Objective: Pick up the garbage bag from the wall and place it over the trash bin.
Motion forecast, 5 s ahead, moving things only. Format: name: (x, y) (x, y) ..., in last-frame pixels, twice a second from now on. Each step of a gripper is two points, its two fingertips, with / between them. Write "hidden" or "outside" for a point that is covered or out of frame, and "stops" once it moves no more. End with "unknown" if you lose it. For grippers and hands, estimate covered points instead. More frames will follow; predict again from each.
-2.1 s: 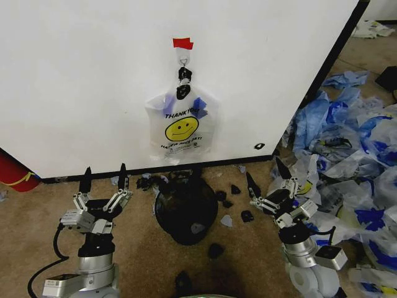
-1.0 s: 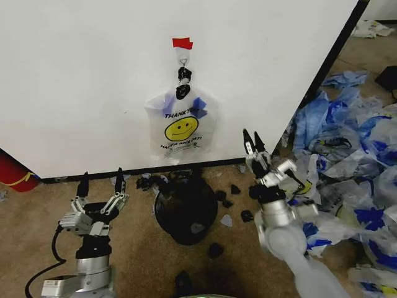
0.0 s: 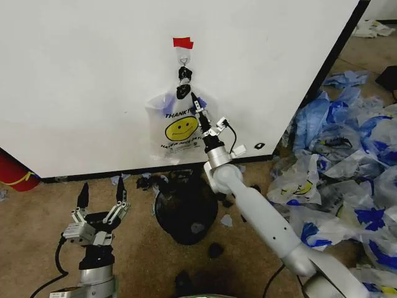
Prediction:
translucent smiley-face plastic bag: (182, 124) (181, 123) (181, 124) (182, 124) (182, 124) (182, 124) (182, 124) (184, 124) (187, 125) (189, 125) (191, 125)
robot's left gripper: (87, 184)/(119, 179) (88, 186)/(120, 181) (91, 188)/(123, 183) (91, 189)/(124, 184) (97, 191)/(129, 187) (102, 193)/(134, 190) (103, 194)/(135, 191) (104, 194)/(137, 191) (105, 193)/(138, 190) stops
robot's right gripper: (195, 103)/(193, 92) (184, 96)/(181, 85) (185, 94)/(182, 84) (185, 91)/(182, 82) (184, 90)/(181, 84) (188, 88)/(187, 88) (188, 90)/(188, 90) (190, 103)/(190, 103) (192, 119)/(191, 119) (198, 131)/(198, 131) (204, 143)/(204, 143)

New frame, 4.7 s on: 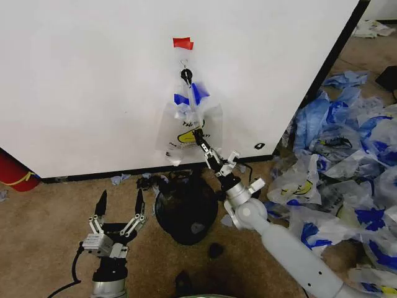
translucent smiley-face plastic bag: (190, 125) (192, 125) (194, 126) (197, 128) (199, 129) (199, 129) (198, 129) (197, 128) stops
robot's left gripper: (106, 192)/(138, 190) (106, 191)/(139, 190) (107, 191)/(140, 189) (108, 190)/(140, 189) (112, 191)/(144, 190) (110, 191)/(143, 190) (111, 190)/(144, 190) (112, 186)/(143, 186) (118, 163)/(145, 165) (146, 149)/(167, 148) (160, 139)/(179, 137)
robot's right gripper: (200, 137)/(200, 137) (207, 147)/(207, 147) (212, 155)/(212, 155) (218, 164)/(218, 164) (220, 170)/(220, 170) (219, 173)/(219, 173) (218, 171)/(218, 171) (217, 168)/(217, 168) (222, 160)/(222, 160) (222, 156)/(222, 156) (224, 160)/(224, 160)

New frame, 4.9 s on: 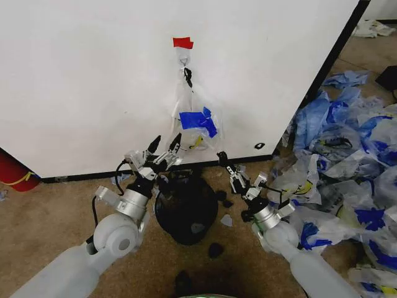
translucent smiley-face plastic bag: (196, 126) (196, 127) (196, 129) (195, 129) (195, 128) (195, 131) (196, 143) (203, 167) (222, 178) (226, 186) (229, 191)
robot's left gripper: (161, 137)/(179, 135) (158, 141)/(177, 140) (156, 147)/(175, 145) (151, 152)/(170, 150) (143, 151)/(163, 149) (143, 157)/(163, 155) (136, 157)/(157, 155) (136, 158)/(157, 156) (139, 162)/(160, 160) (139, 164)/(160, 163) (135, 165)/(156, 164)
robot's right gripper: (225, 158)/(225, 158) (219, 164)/(219, 164) (220, 165)/(220, 165) (220, 168)/(220, 168) (219, 164)/(219, 164) (219, 168)/(219, 168) (218, 176)/(218, 176) (224, 171)/(224, 171) (226, 171)/(226, 171) (228, 170)/(228, 170) (242, 167)/(242, 167)

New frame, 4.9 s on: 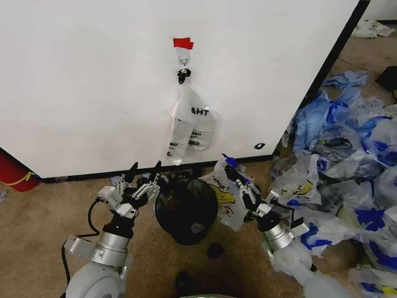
translucent smiley-face plastic bag: (228, 192) (233, 188) (237, 185) (242, 181) (240, 192) (245, 196) (259, 190) (271, 184) (279, 184) (280, 182) (272, 166)
robot's left gripper: (136, 164)/(157, 162) (136, 164)/(157, 163) (150, 167)/(170, 165) (153, 170)/(173, 169) (147, 167)/(167, 166) (148, 164)/(168, 163) (156, 168)/(176, 168) (156, 169)/(176, 169) (159, 173)/(179, 173) (163, 171)/(183, 171) (166, 170)/(186, 169)
robot's right gripper: (236, 170)/(236, 170) (243, 169)/(243, 169) (248, 169)/(248, 169) (244, 179)/(243, 179) (239, 193)/(239, 193) (258, 200)/(258, 200) (288, 172)/(288, 172) (291, 147)/(291, 148) (309, 166)/(309, 166) (319, 161)/(319, 161) (298, 115)/(298, 115)

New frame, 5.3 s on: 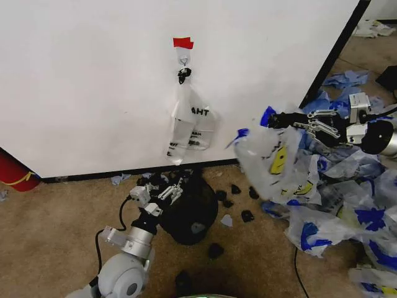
translucent smiley-face plastic bag: (268, 156) (256, 158) (253, 165) (256, 175) (260, 186) (242, 174) (224, 165) (233, 199) (246, 214) (254, 205) (268, 209)
robot's left gripper: (161, 169)/(181, 169) (162, 169)/(182, 168) (158, 166)/(178, 164) (153, 165)/(173, 163) (153, 173)/(173, 172) (153, 171)/(173, 170) (152, 165)/(172, 163) (161, 163)/(179, 162) (177, 176)/(196, 178) (173, 179)/(191, 184) (177, 190)/(197, 198)
robot's right gripper: (282, 117)/(282, 117) (293, 108)/(293, 108) (299, 118)/(299, 118) (294, 129)/(294, 129) (267, 151)/(267, 151) (262, 116)/(262, 116) (254, 141)/(254, 141) (274, 187)/(274, 188) (280, 193)/(280, 193) (286, 188)/(286, 188) (297, 183)/(297, 183)

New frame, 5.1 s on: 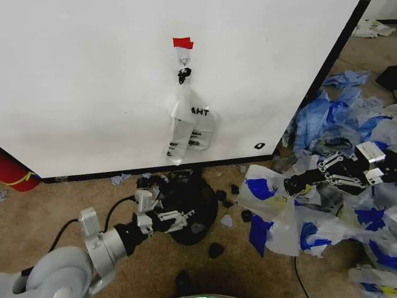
translucent smiley-face plastic bag: (270, 210) (262, 211) (256, 215) (252, 217) (248, 219) stops
robot's left gripper: (181, 194)/(200, 202) (192, 202)/(209, 206) (209, 203)/(226, 206) (212, 207)/(229, 211) (203, 203)/(219, 206) (199, 192)/(215, 191) (197, 187)/(214, 184) (196, 175)/(213, 171) (199, 187)/(216, 183) (210, 194)/(228, 190) (221, 196)/(239, 192)
robot's right gripper: (298, 180)/(298, 181) (290, 186)/(290, 187) (289, 188)/(289, 188) (284, 194)/(284, 194) (281, 199)/(281, 199) (279, 200)/(279, 201) stops

